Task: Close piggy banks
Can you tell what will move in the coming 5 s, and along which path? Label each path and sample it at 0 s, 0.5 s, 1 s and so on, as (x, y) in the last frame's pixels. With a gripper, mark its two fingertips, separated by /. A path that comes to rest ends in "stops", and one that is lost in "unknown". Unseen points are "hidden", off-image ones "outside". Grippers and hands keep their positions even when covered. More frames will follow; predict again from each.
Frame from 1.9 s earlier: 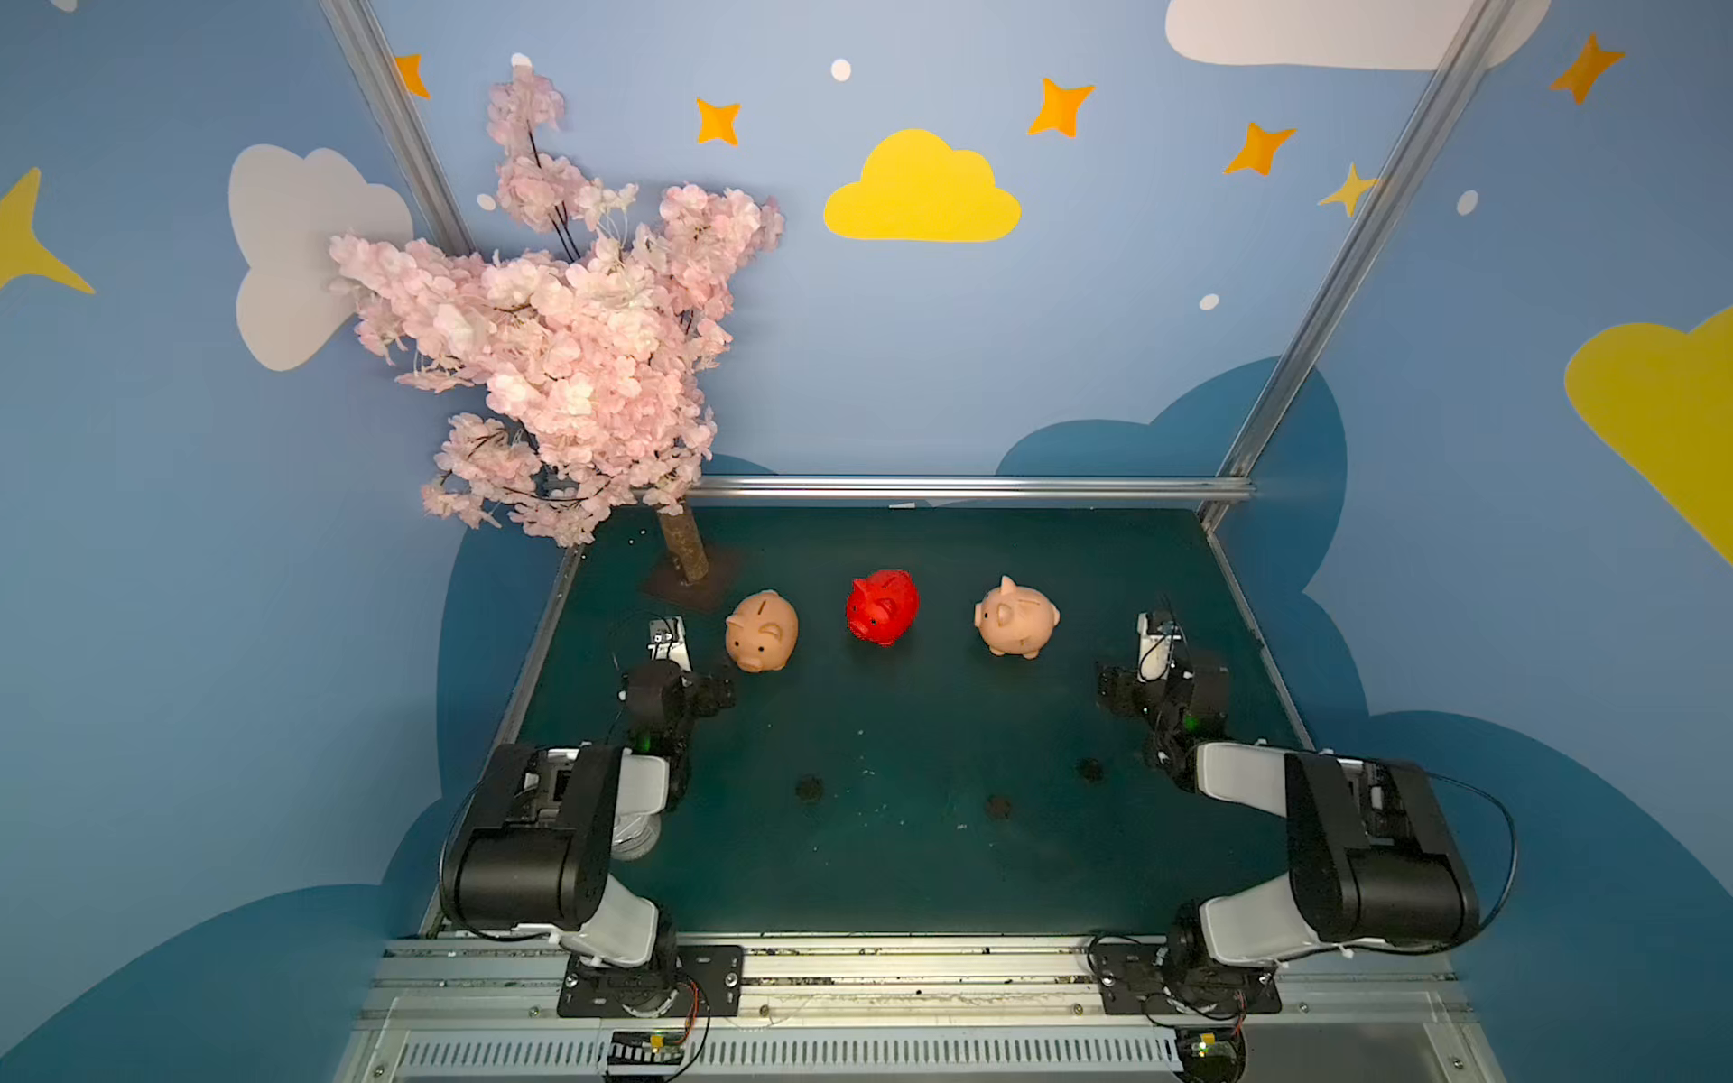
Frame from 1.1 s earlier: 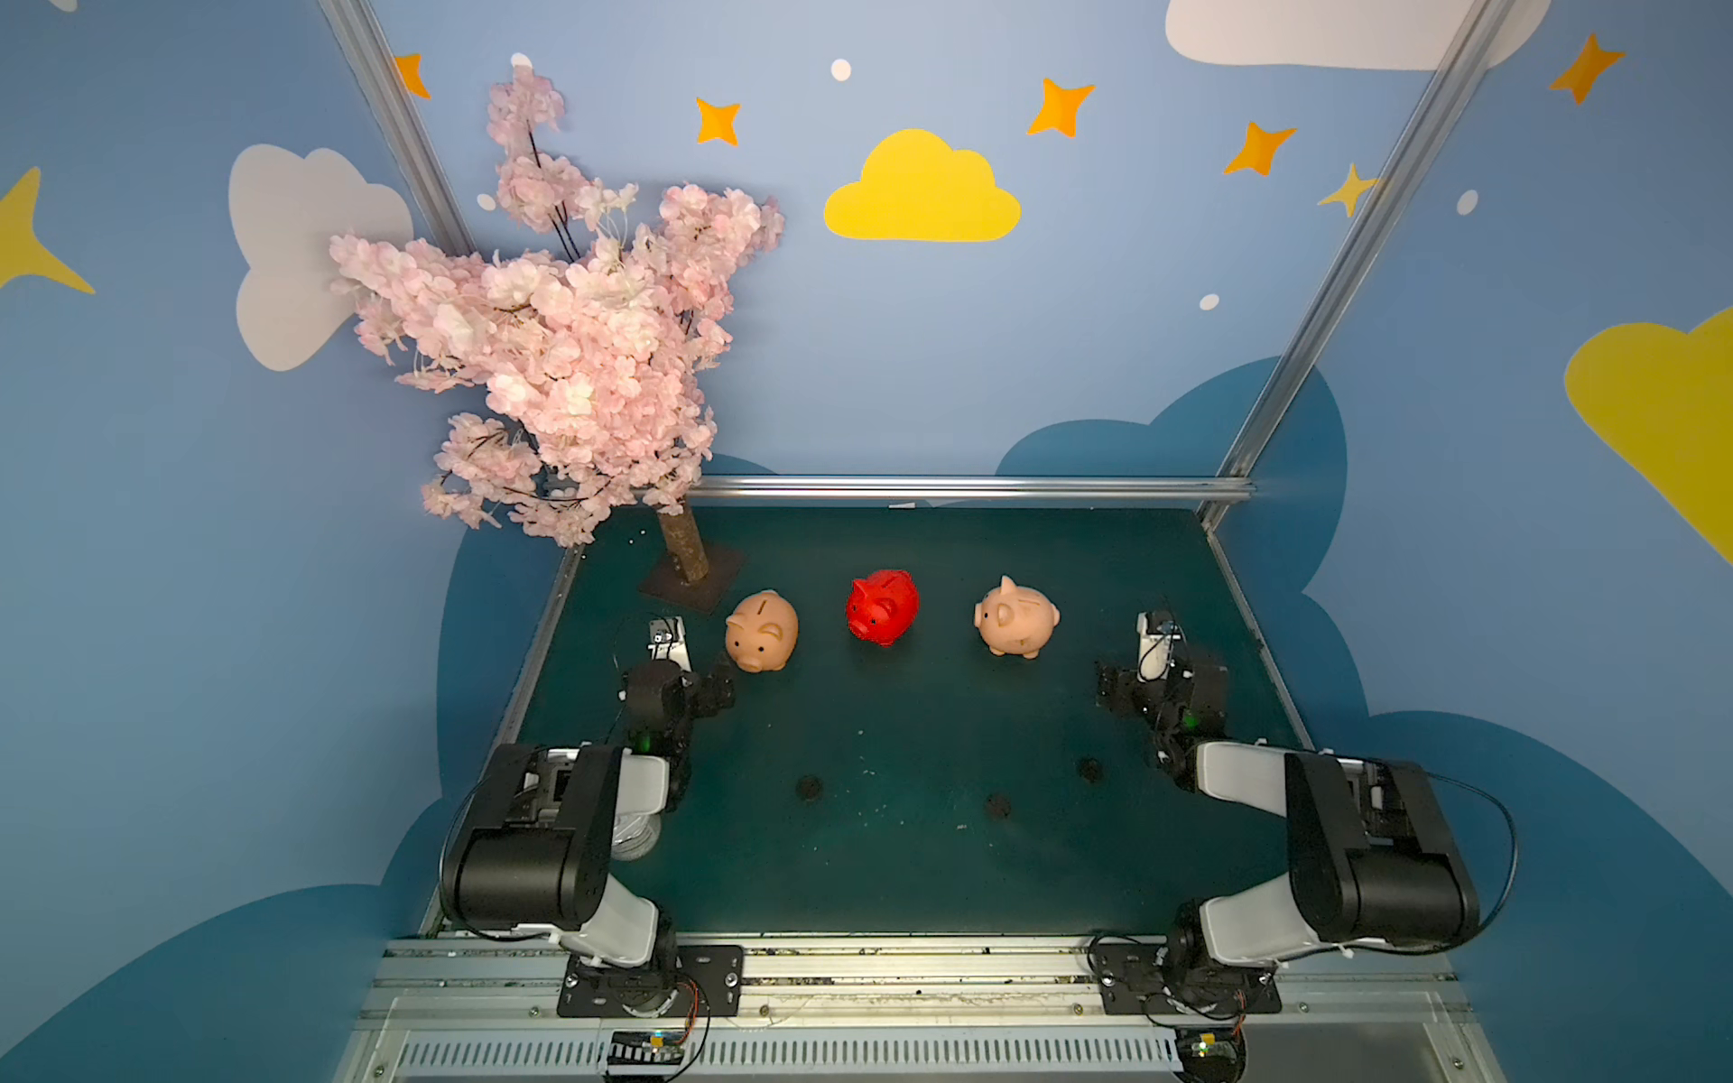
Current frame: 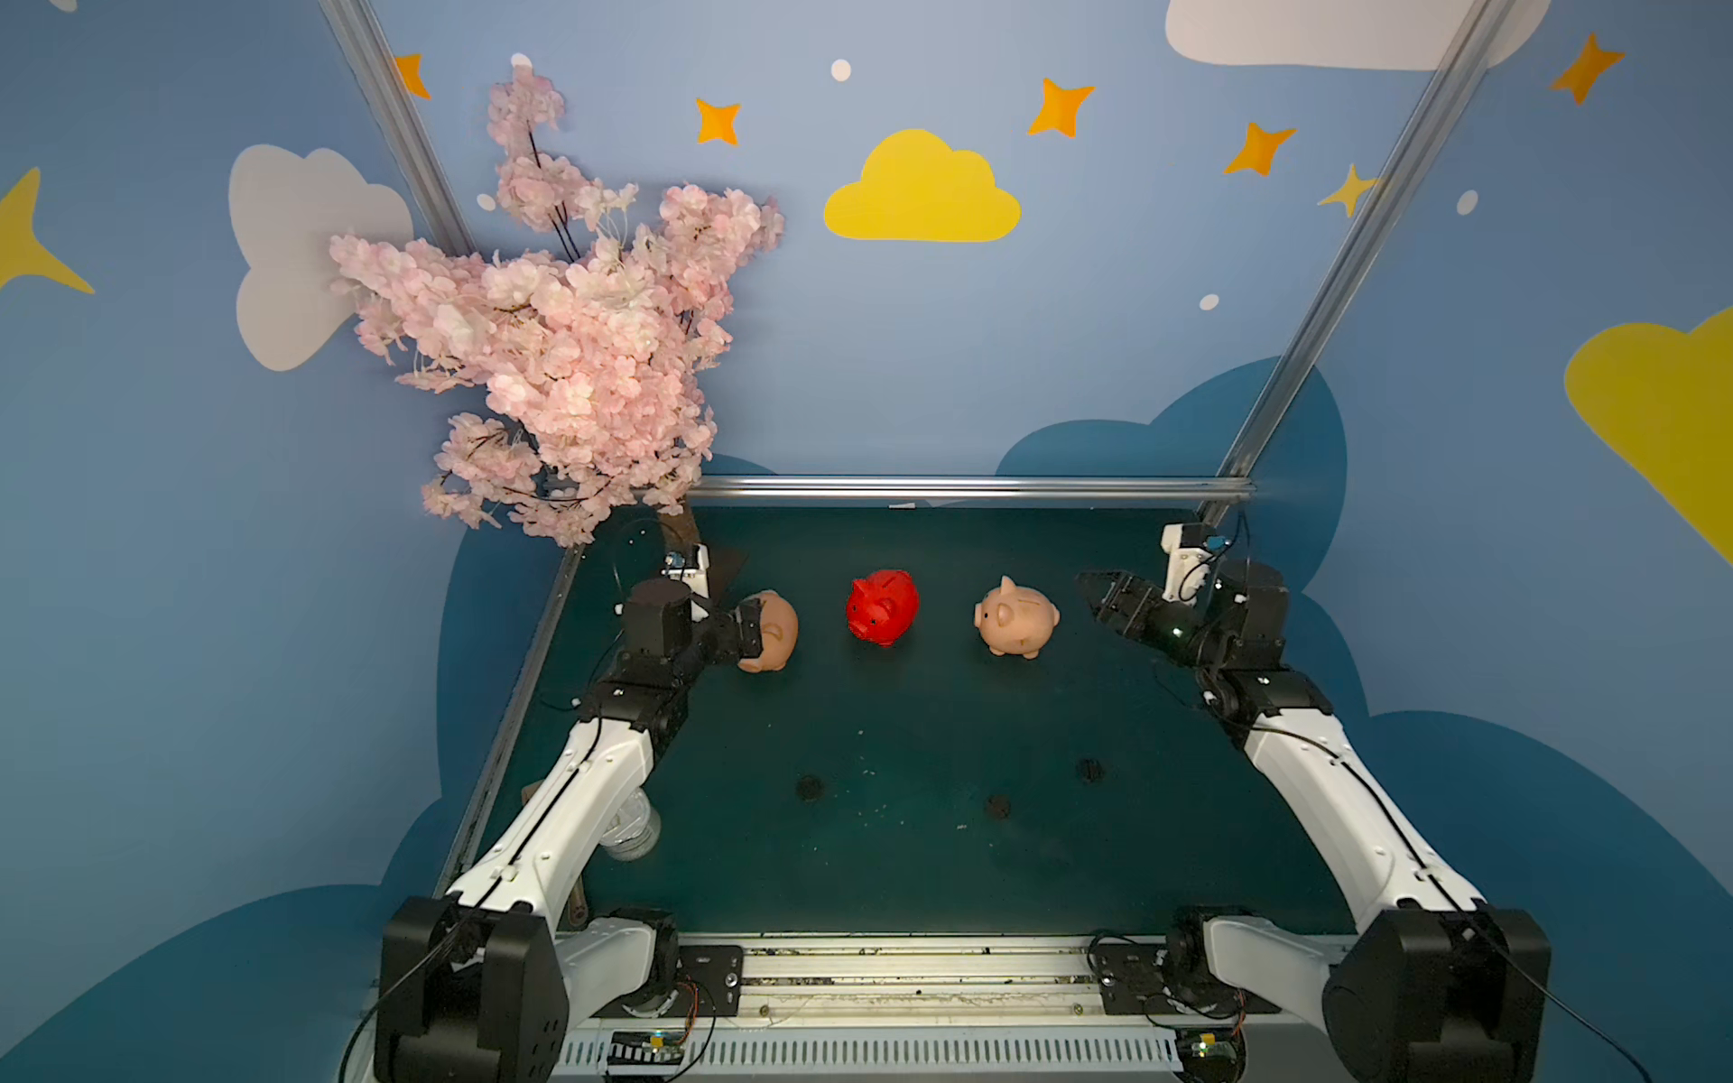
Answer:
tan piggy bank: (761, 631) (761, 631) (761, 631) (761, 631) (762, 632) (764, 634) (774, 644) (785, 671) (804, 688) (802, 688) (774, 717)
left gripper: (761, 647)/(761, 604) (778, 663)/(786, 620) (781, 661)/(791, 620) (782, 660)/(793, 620) (780, 659)/(790, 622) (777, 658)/(788, 623) (791, 661)/(802, 625) (799, 671)/(804, 647) (807, 680)/(812, 661) (802, 674)/(807, 658) (785, 680)/(788, 658)
right gripper: (1091, 612)/(1088, 577) (991, 651)/(985, 616) (969, 664)/(963, 632) (956, 672)/(950, 642) (956, 673)/(950, 643) (956, 674)/(950, 644) (953, 674)/(950, 644) (945, 674)/(942, 644) stops

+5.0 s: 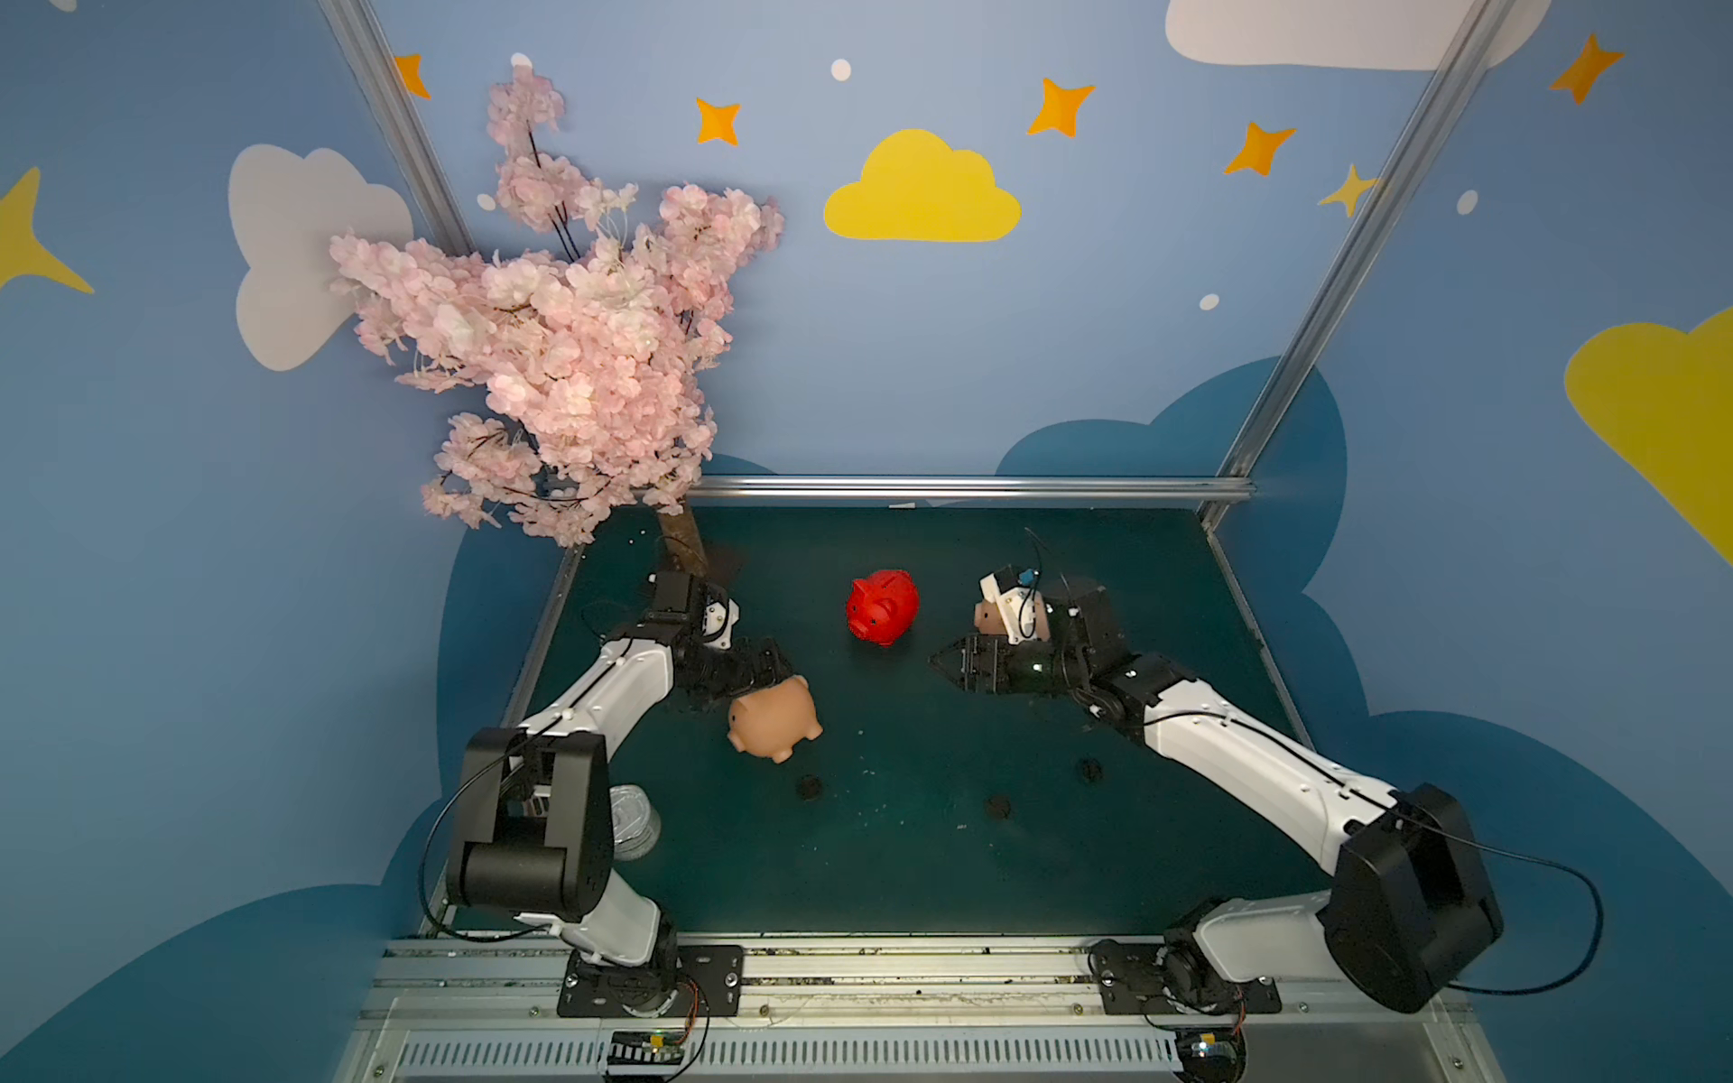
tan piggy bank: (774, 717) (772, 720) (783, 709) (781, 709) (778, 699) (788, 685) (804, 674) stops
left gripper: (785, 680)/(788, 658) (772, 680)/(774, 658) (760, 677)/(763, 647) (771, 716)/(774, 690) (783, 739)/(792, 719) (798, 727)/(807, 708) (823, 701)/(834, 678) (768, 682)/(767, 648) (718, 678)/(706, 637) (704, 693)/(691, 652) (699, 696)/(688, 655)
right gripper: (937, 677)/(934, 653) (917, 681)/(914, 657) (852, 719)/(849, 693) (832, 730)/(830, 706) (840, 738)/(835, 713) (842, 743)/(839, 719) (864, 745)/(861, 720) (840, 762)/(834, 740) (816, 780)/(807, 761) (813, 793)/(800, 777) (811, 796)/(799, 782)

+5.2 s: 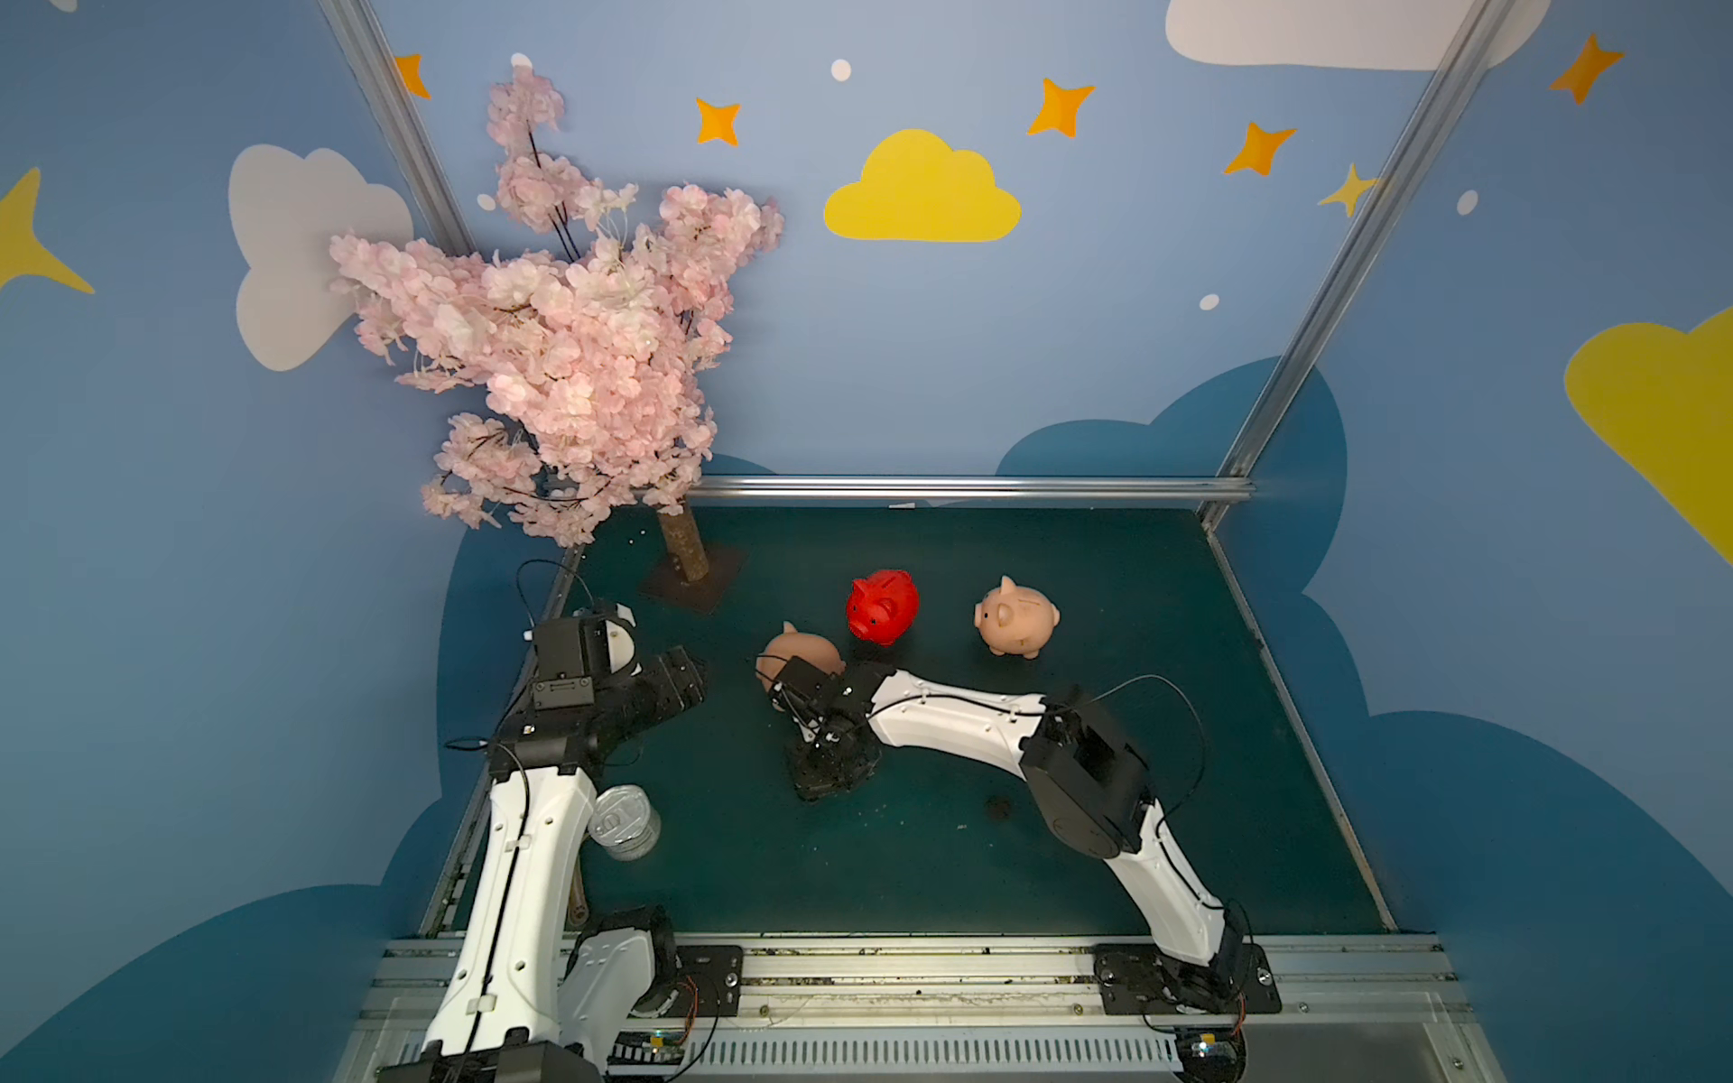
tan piggy bank: (799, 666) (796, 666) (796, 669) (796, 669) (796, 669) (796, 669) (796, 669) (796, 669) (801, 681) (807, 697) (811, 709)
black round plug: (810, 788) (815, 791) (858, 793) (879, 792) (880, 792) (880, 793) (921, 747) (957, 711) (967, 701) stops
left gripper: (699, 696)/(688, 655) (699, 696)/(688, 655) (704, 696)/(690, 658) (704, 696)/(690, 658) (706, 695)/(693, 656) (709, 693)/(696, 653) (772, 623)/(766, 590) (797, 620)/(800, 597) (806, 643)/(812, 622) (811, 671)/(818, 651) (814, 692)/(823, 674)
right gripper: (810, 796)/(799, 782) (818, 799)/(807, 785) (861, 799)/(850, 788) (882, 797)/(871, 786) (883, 797)/(872, 786) (883, 799)/(872, 788) (923, 753)/(915, 739) (959, 719)/(956, 705) (968, 709)/(967, 695) stops

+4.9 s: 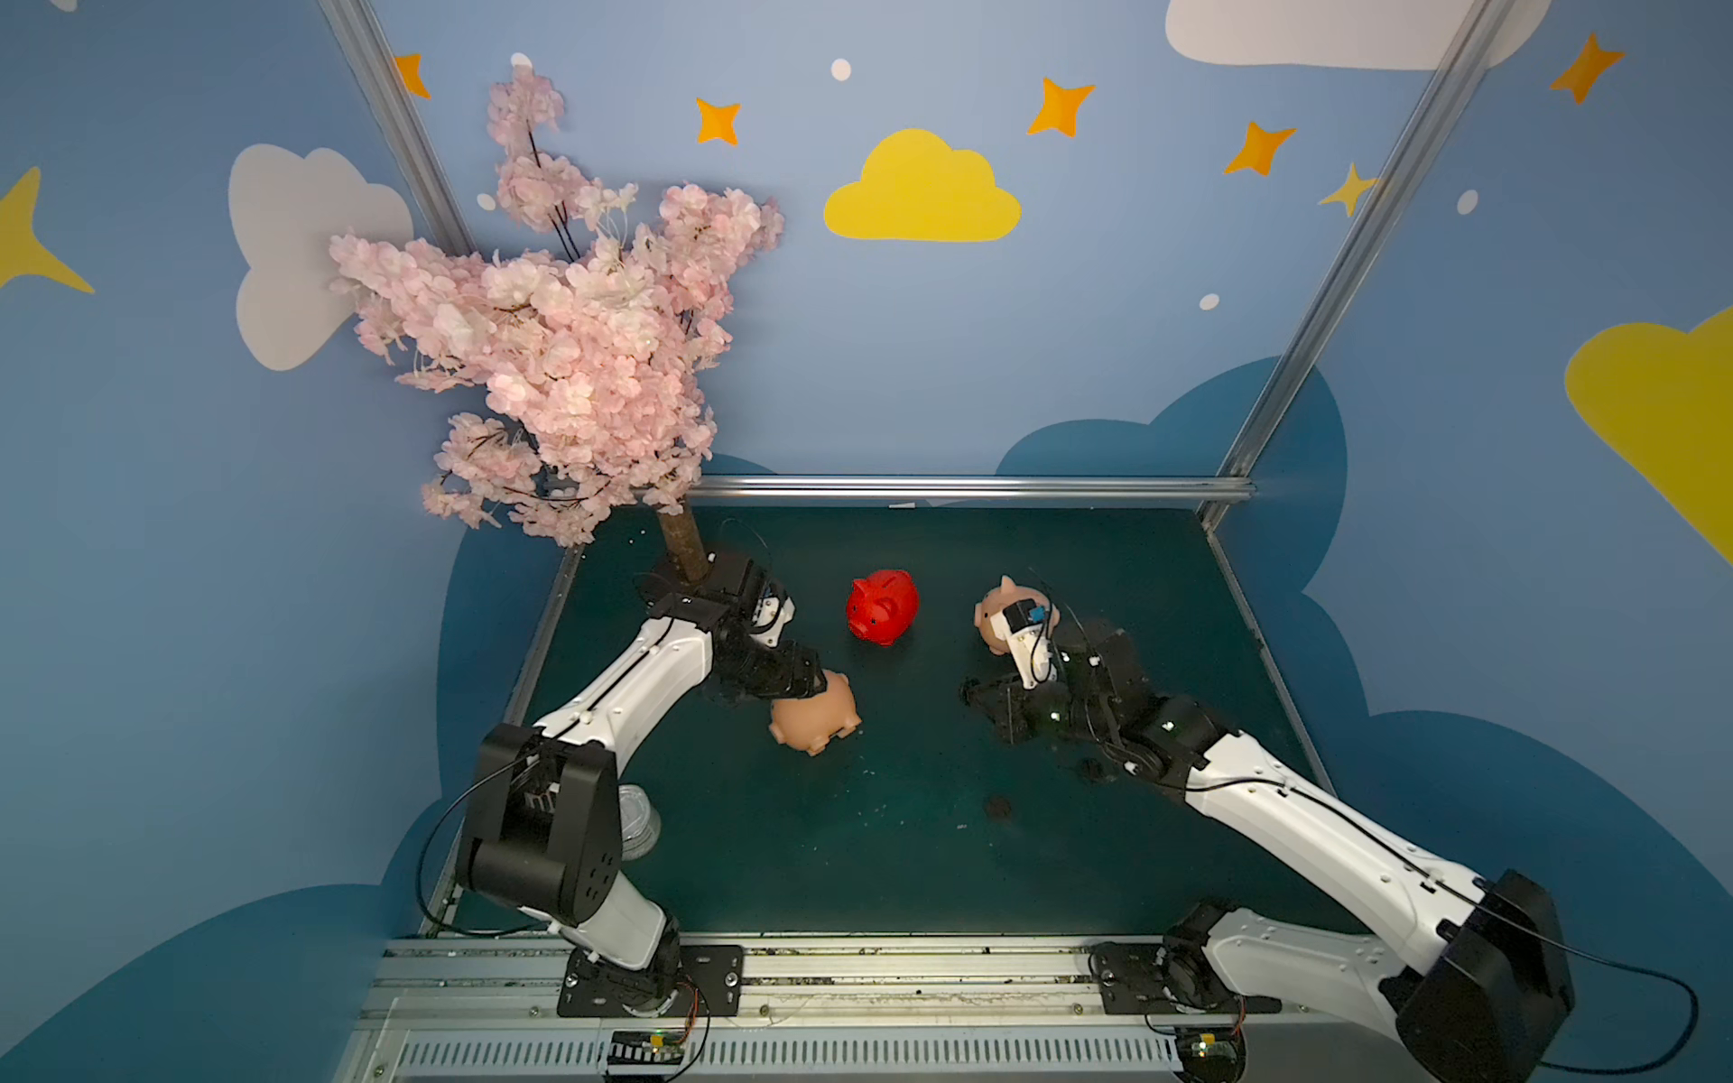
black round plug: (972, 693) (971, 697) (969, 701) (971, 701) (969, 702) (966, 706) (963, 712) (957, 714) (952, 720) (945, 718) (930, 722)
left gripper: (815, 693)/(823, 674) (812, 689)/(825, 671) (810, 685)/(826, 669) (810, 689)/(827, 672) (817, 696)/(833, 677) (840, 710)/(853, 691) (854, 726)/(866, 704) stops
right gripper: (972, 701)/(972, 688) (971, 705)/(971, 692) (969, 709)/(969, 696) (971, 709)/(971, 696) (969, 710)/(969, 696) (966, 714)/(966, 700) (964, 720)/(964, 707) (960, 722)/(960, 708) (955, 728)/(955, 714) (948, 726)/(948, 712) (933, 730)/(933, 716)

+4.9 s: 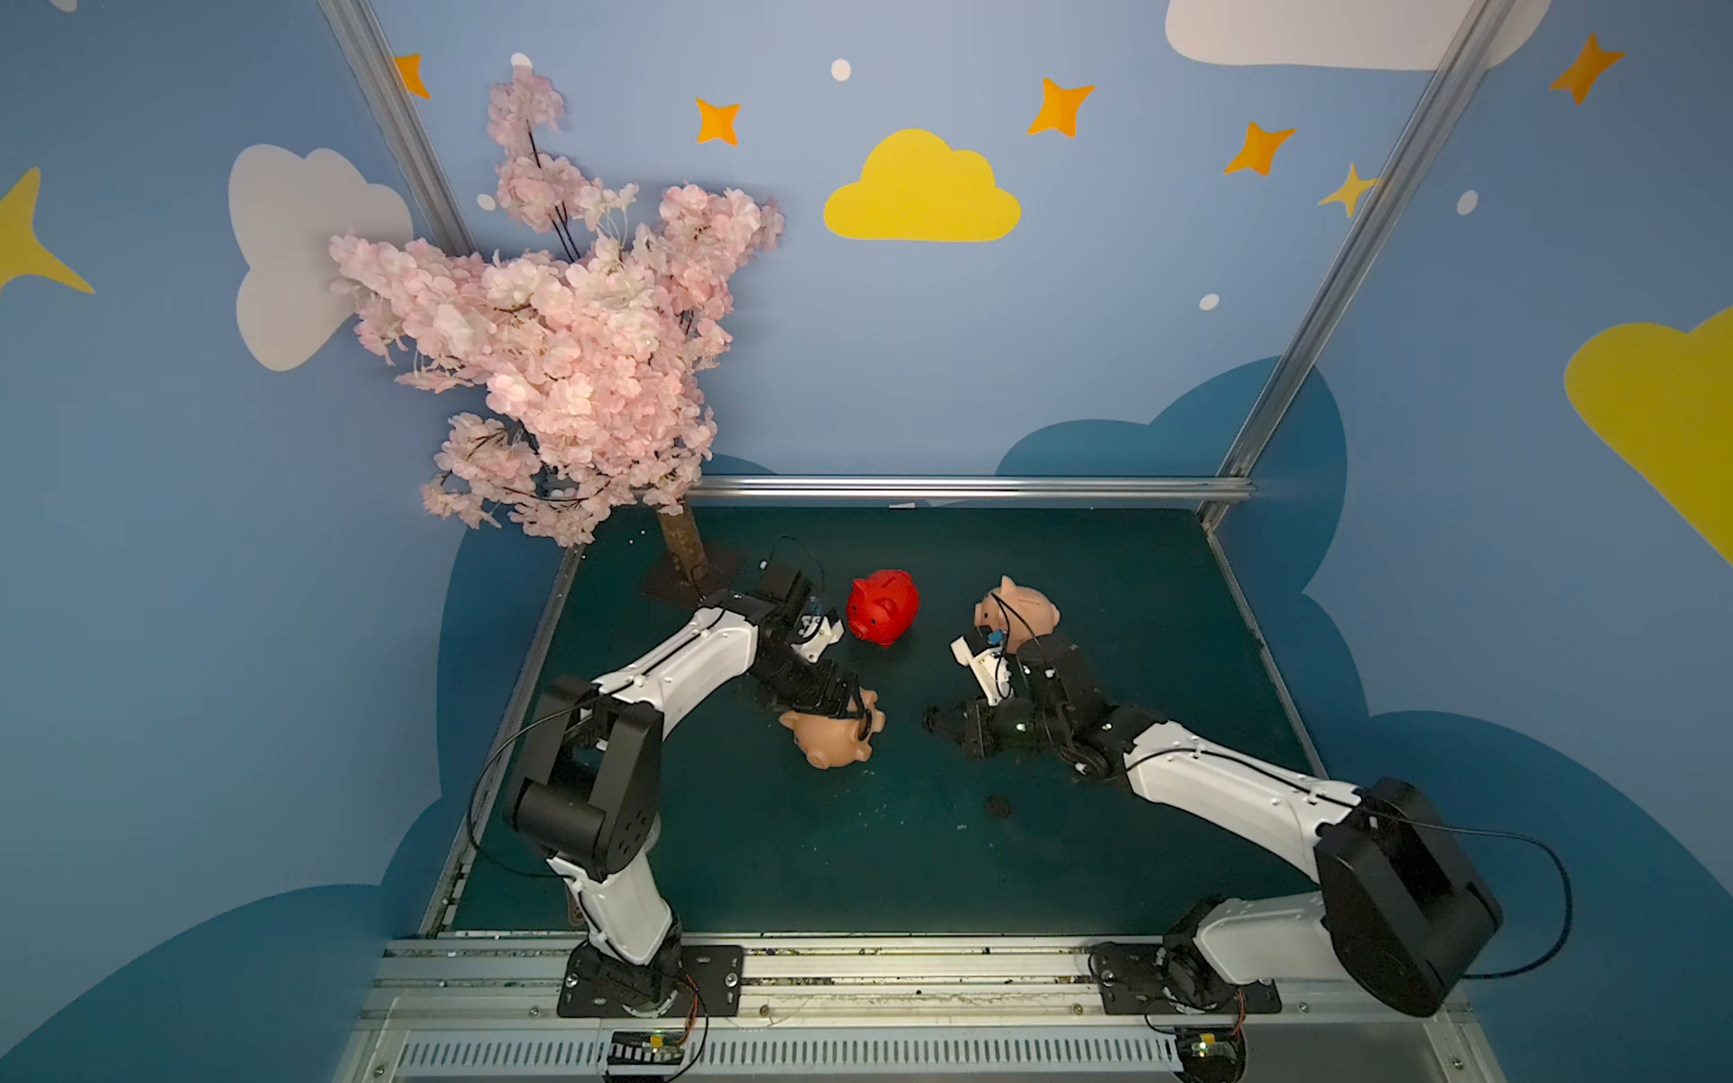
black round plug: (934, 720) (915, 728) (907, 725) (899, 722) (892, 723) (886, 726) stops
right gripper: (937, 728)/(937, 715) (918, 736)/(918, 723) (910, 733)/(910, 720) (902, 730)/(902, 716) (895, 731)/(895, 717) stops

